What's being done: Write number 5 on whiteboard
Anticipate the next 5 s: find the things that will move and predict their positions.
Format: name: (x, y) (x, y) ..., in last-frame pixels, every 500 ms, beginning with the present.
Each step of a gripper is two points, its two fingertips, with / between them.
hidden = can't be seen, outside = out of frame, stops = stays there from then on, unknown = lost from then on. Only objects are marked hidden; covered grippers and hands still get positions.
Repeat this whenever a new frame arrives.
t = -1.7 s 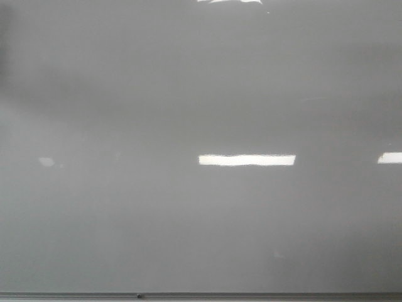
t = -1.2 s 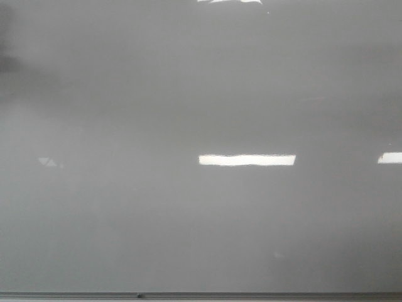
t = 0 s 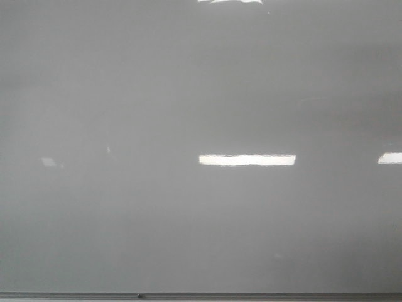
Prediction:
black whiteboard marker with taped attachment: hidden (90, 54) (101, 63) (120, 78) (125, 85) (154, 78) (297, 18) (373, 1) (376, 6) (339, 12) (316, 29)
left gripper: outside (78, 116)/(93, 93) (86, 123)/(101, 101) (99, 135)/(114, 115) (101, 143)/(117, 124) (100, 150)/(117, 130) outside outside outside outside outside
right gripper: outside (165, 10)/(138, 1) (177, 31)/(148, 15) (198, 66)/(166, 38) (200, 73)/(170, 45) (198, 72)/(171, 48) outside outside (401, 15)/(398, 4) (362, 24)/(356, 9) (335, 46)/(330, 30)

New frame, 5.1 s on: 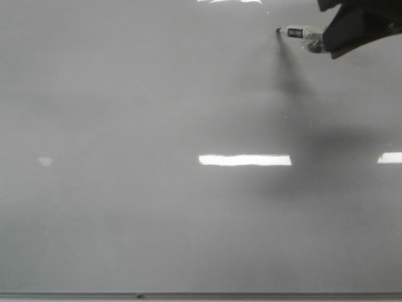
black whiteboard marker with taped attachment: (313, 33) (291, 70) (300, 101) (295, 75) (308, 37) (313, 46) (322, 55) (337, 31) (346, 34) (350, 54) (355, 74)
left gripper: outside outside outside outside outside outside outside (69, 26)/(77, 3) (130, 42)/(141, 16) (230, 68)/(249, 39) (330, 94)/(355, 62)
right gripper: (331, 52)/(325, 36) (313, 95)/(301, 59) (325, 131)/(309, 93) (319, 111)/(303, 70) (331, 77)/(320, 32) (334, 87)/(321, 48) (345, 97)/(329, 62) (381, 78)/(379, 41) outside outside outside

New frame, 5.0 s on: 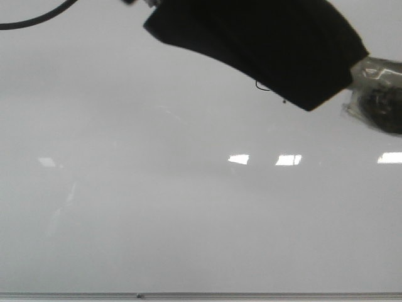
black whiteboard marker with taped attachment: (355, 74) (352, 75) (114, 8) hidden hidden hidden hidden hidden hidden hidden hidden
left gripper: (330, 94)/(355, 62) (324, 95)/(349, 64) (85, 19)/(100, 10) outside outside outside outside outside outside outside outside

